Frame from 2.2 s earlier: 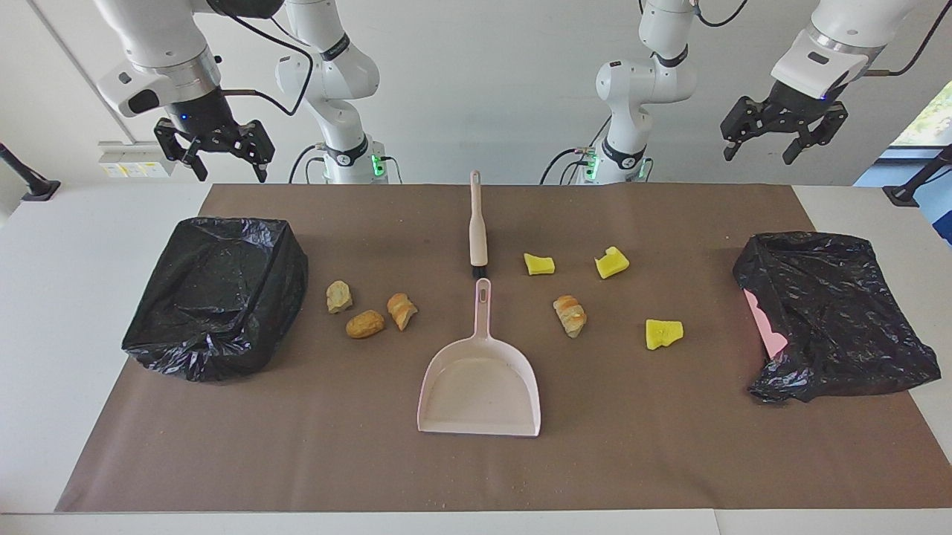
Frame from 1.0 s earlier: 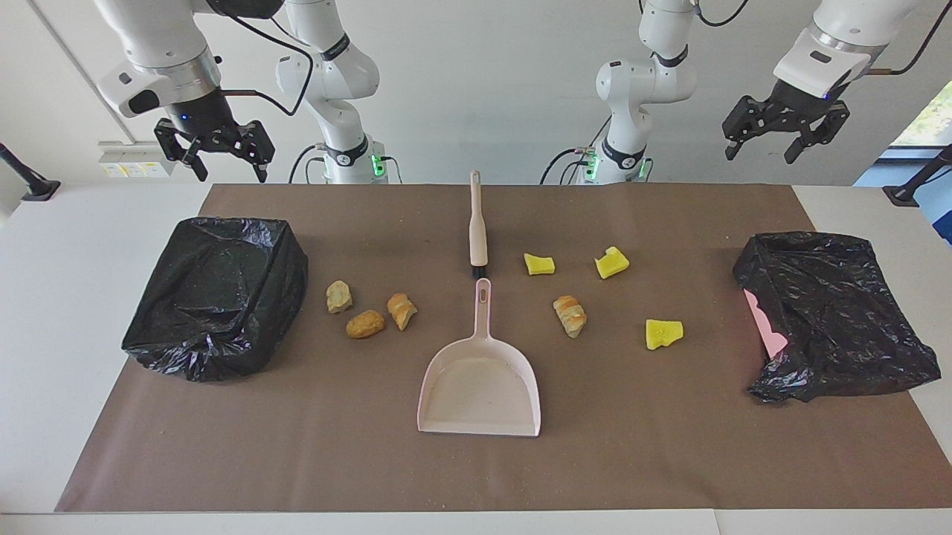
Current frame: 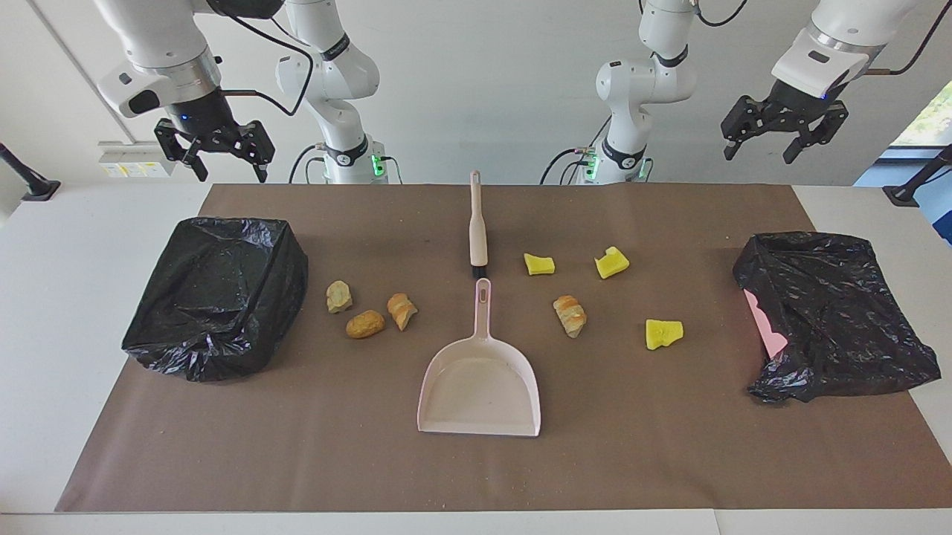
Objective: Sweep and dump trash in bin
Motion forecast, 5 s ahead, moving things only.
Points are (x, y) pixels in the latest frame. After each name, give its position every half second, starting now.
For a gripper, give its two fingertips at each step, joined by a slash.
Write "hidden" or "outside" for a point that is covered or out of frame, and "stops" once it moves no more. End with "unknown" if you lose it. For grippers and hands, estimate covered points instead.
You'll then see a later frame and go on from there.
hand brush with beige handle: (478, 229) (478, 229) (478, 229) (478, 229) (478, 229) (478, 229) (480, 229) (500, 232) (541, 248) (640, 300) (711, 335)
robot's left gripper: (731, 156)/(787, 159) (679, 149)/(732, 157) (568, 162)/(614, 170) (501, 179)/(540, 185) (460, 205)/(495, 208) (459, 209)/(493, 211) (468, 206)/(489, 206) (475, 205)/(485, 205) (524, 217)/(534, 215) (620, 265)/(631, 263) (701, 297)/(712, 296)
robot's right gripper: (207, 178)/(262, 179) (207, 178)/(262, 179) (207, 178)/(262, 179) (207, 178)/(262, 179) (207, 178)/(262, 179) (207, 178)/(262, 180) (208, 178)/(263, 180) (208, 179)/(263, 180) (218, 180)/(273, 180) (353, 233)/(402, 234) (437, 297)/(480, 300)

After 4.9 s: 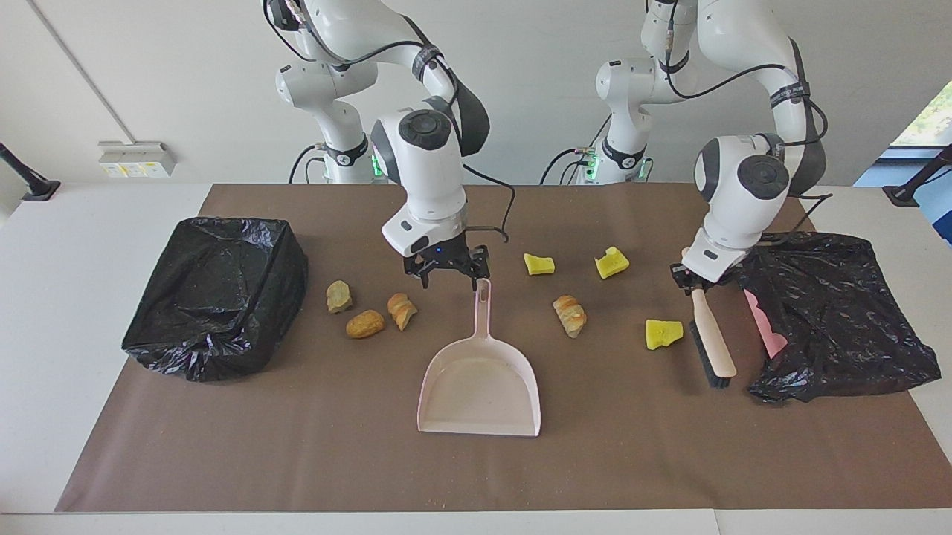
hand brush with beige handle: (710, 334) (714, 339) (673, 318) (615, 290) (627, 270) (642, 245) (631, 235) (598, 251) (602, 255) (606, 265) (565, 253)
pink dustpan: (479, 379) (479, 379) (479, 379) (479, 379) (476, 378) (493, 371) (481, 309) (462, 268) (465, 270) stops
yellow sponge piece: (538, 265) (538, 265) (538, 265) (538, 265) (538, 265) (538, 265) (538, 265) (538, 265) (538, 265) (538, 265) (521, 256)
yellow sponge piece: (611, 263) (611, 263) (611, 263) (611, 263) (610, 263) (610, 263) (610, 263) (581, 276) (577, 279) (577, 279) (538, 269)
yellow sponge piece: (663, 333) (663, 333) (644, 331) (588, 308) (589, 312) (589, 312) (589, 312) (589, 312) (589, 312) (589, 312) (558, 307)
striped bread roll: (570, 315) (570, 315) (570, 315) (559, 311) (552, 309) (552, 309) (552, 309) (552, 309) (552, 309) (552, 309) (529, 310)
robot's left gripper: (690, 293)/(702, 292) (700, 296)/(711, 297) (664, 279)/(675, 281) (618, 250)/(628, 252) (624, 230)/(634, 232) (624, 206)/(634, 203) (605, 205)/(614, 201) (575, 224)/(584, 222) (586, 229)/(595, 228) (596, 240)/(605, 240) (563, 228)/(573, 230)
robot's right gripper: (429, 286)/(474, 289) (461, 304)/(503, 306) (457, 306)/(497, 309) (467, 307)/(494, 309) (474, 309)/(488, 310) (463, 305)/(477, 301) (411, 268)/(420, 257) (394, 254)/(397, 242) (403, 259)/(405, 248) stops

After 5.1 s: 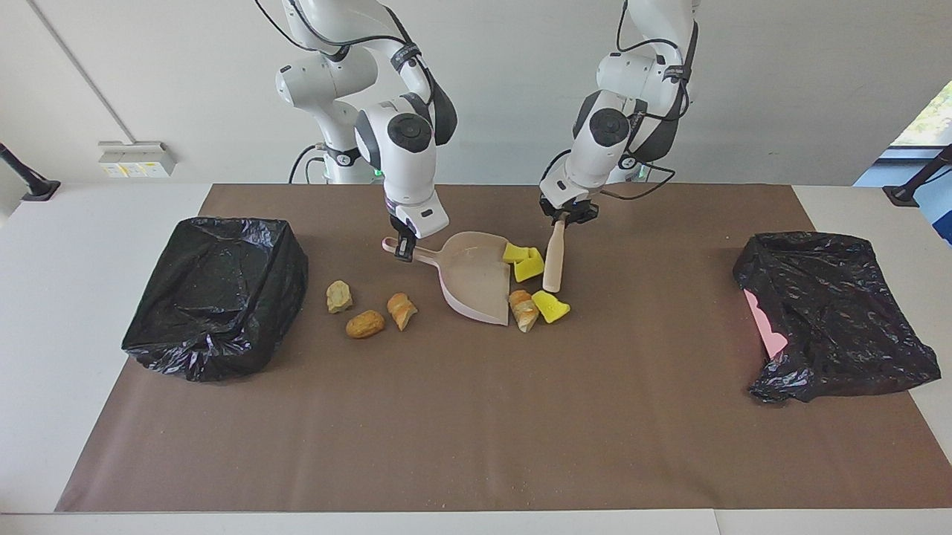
hand brush with beige handle: (555, 250) (515, 244) (540, 266) (586, 295) (567, 294) (531, 273) (529, 267) (542, 261) (529, 236) (493, 194) (491, 197)
pink dustpan: (470, 275) (470, 275) (471, 275) (473, 275) (476, 275) (476, 275) (476, 275) (467, 274) (423, 270) (317, 265) (246, 263)
yellow sponge piece: (516, 254) (491, 252) (490, 257) (492, 257) (495, 257) (492, 255) (486, 251) (477, 250) (434, 243) (343, 239) (279, 238)
yellow sponge piece: (528, 266) (487, 270) (481, 276) (484, 276) (487, 277) (479, 273) (468, 263) (457, 261) (412, 255) (310, 247) (244, 244)
yellow sponge piece: (550, 306) (559, 297) (559, 297) (559, 297) (540, 288) (505, 274) (494, 272) (485, 271) (441, 267) (340, 265) (274, 262)
striped bread roll: (524, 311) (522, 315) (522, 315) (524, 315) (521, 312) (499, 301) (471, 290) (460, 289) (412, 285) (302, 282) (234, 279)
robot's left gripper: (553, 224)/(562, 226) (507, 205)/(516, 208) (535, 233)/(546, 236) (597, 264)/(607, 265) (574, 266)/(584, 270) (525, 235)/(534, 239) (524, 236)/(534, 237) (532, 234)/(542, 233) (518, 209)/(528, 208) (484, 172)/(493, 171) (480, 179)/(489, 178)
robot's right gripper: (407, 260)/(411, 249) (408, 260)/(411, 249) (408, 260)/(411, 249) (410, 261)/(413, 250) (413, 262)/(416, 251) (412, 261)/(416, 251) (413, 261)/(416, 251) (405, 259)/(409, 248) (348, 248)/(354, 236) (236, 232)/(247, 221) (141, 214)/(154, 203)

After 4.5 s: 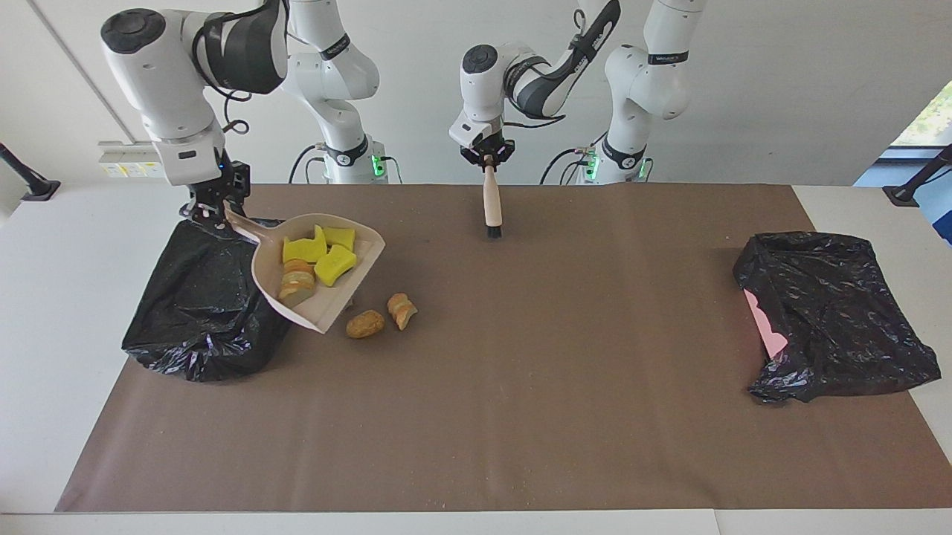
pink dustpan: (311, 265) (243, 263) (175, 262) (177, 262) (158, 254) (164, 225) (249, 232) (363, 282) (453, 338) (497, 373) (497, 379)
yellow sponge piece: (338, 239) (276, 238) (215, 236) (246, 239) (241, 242) stops
yellow sponge piece: (305, 247) (241, 244) (176, 241) (216, 248) (217, 255) (203, 267) (198, 275) stops
yellow sponge piece: (335, 265) (270, 262) (206, 260) (252, 264) stops
striped bread roll: (296, 282) (231, 279) (166, 275) (229, 281) stops
robot's left gripper: (484, 171)/(493, 171) (480, 180)/(489, 179) (478, 195)/(504, 193) (531, 211)/(573, 213) (634, 205)/(685, 206) (711, 158)/(768, 163) (723, 148)/(780, 154) (727, 143)/(784, 149) stops
robot's right gripper: (231, 232)/(242, 221) (136, 213)/(149, 202) (82, 221)/(95, 210) (85, 241)/(90, 227) (64, 236)/(67, 221) (34, 180)/(41, 166) (166, 184)/(176, 174) (307, 222)/(320, 214) (426, 273)/(441, 269) (487, 303)/(501, 302) (487, 308)/(501, 308)

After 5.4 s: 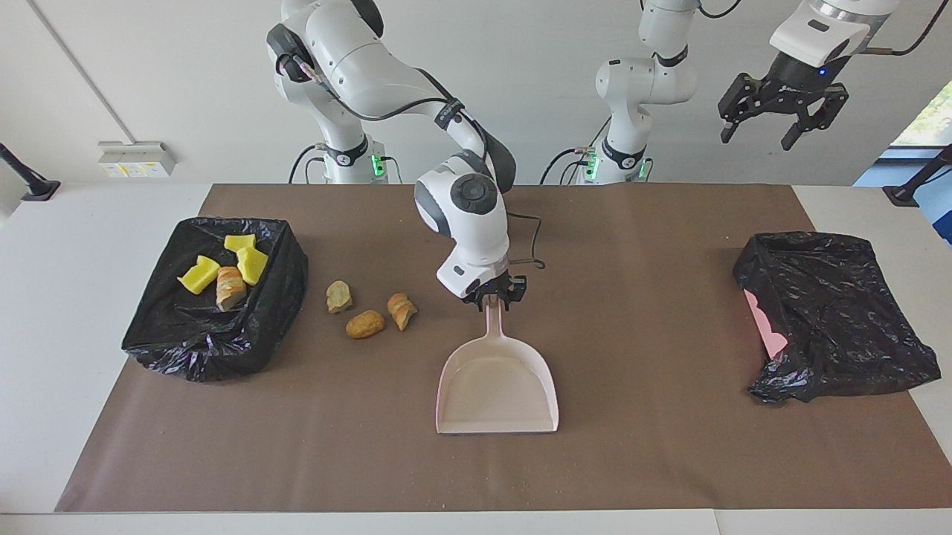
hand brush with beige handle: hidden hidden (489, 201) (489, 201) (489, 201) (489, 201) (489, 201) (484, 199) (460, 201) (398, 228) (339, 271)
pink dustpan: (497, 377) (497, 377) (497, 377) (497, 377) (497, 377) (497, 377) (499, 377) (510, 366) (523, 341) (517, 323) (502, 313)
robot's left gripper: (728, 139)/(785, 145) (723, 140)/(780, 147) (673, 185)/(729, 194) (558, 251)/(607, 258) (497, 297)/(542, 299) (480, 325)/(522, 324) (489, 330)/(510, 329) (500, 325)/(514, 325) (547, 289)/(560, 296) (552, 284)/(560, 295) (543, 285)/(550, 295)
robot's right gripper: (483, 308)/(505, 308) (465, 270)/(509, 269) (464, 194)/(505, 192) (463, 173)/(499, 170) (468, 175)/(501, 175) (469, 174)/(501, 174) (478, 176)/(494, 176) (487, 175)/(496, 175) (459, 169)/(468, 169) (398, 194)/(408, 194) (330, 241)/(341, 241)

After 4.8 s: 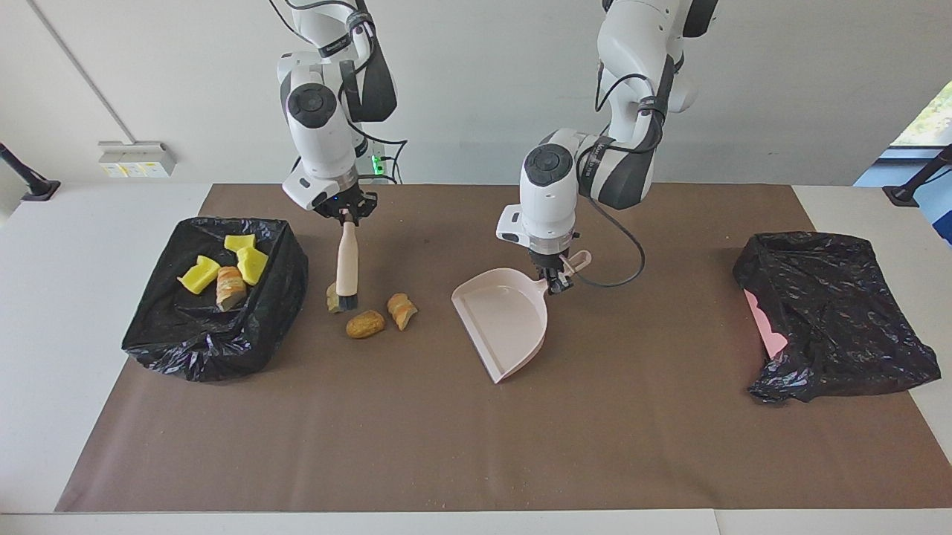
hand brush with beige handle: (348, 259) (324, 293) (340, 297) (403, 281) (431, 266) (409, 252) (413, 231) (451, 220) (464, 218) stops
pink dustpan: (507, 315) (494, 311) (489, 306) (494, 300) (502, 295) (514, 293) (545, 288) (660, 276) (772, 267) (858, 257) (889, 256)
pale bread chunk: (339, 296) (338, 296) (345, 294) (413, 283) (462, 275) (481, 270) (516, 262) (624, 248) (729, 242) (809, 233) (835, 233)
brown oval bread: (364, 324) (364, 324) (366, 324) (423, 313) (472, 306) (509, 306) (558, 303) (676, 292) (796, 278) (885, 263) (865, 274)
small croissant piece: (402, 311) (402, 311) (402, 311) (454, 291) (493, 280) (514, 280) (551, 277) (663, 265) (770, 253) (856, 240) (885, 240)
robot's left gripper: (545, 282)/(552, 293) (534, 282)/(541, 293) (530, 280)/(536, 290) (532, 274)/(538, 284) (536, 269)/(541, 279) (539, 269)/(544, 279) (592, 264)/(597, 276) (713, 251)/(722, 263) (820, 233)/(833, 244) (920, 214)/(936, 223) outside
robot's right gripper: (344, 224)/(355, 224) (317, 258)/(328, 257) (331, 261)/(342, 260) (397, 252)/(408, 251) (452, 231)/(461, 229) (403, 222)/(414, 220) (410, 189)/(421, 189) (453, 182)/(464, 182) (462, 189)/(471, 189) (464, 193)/(473, 193) (462, 195)/(476, 195)

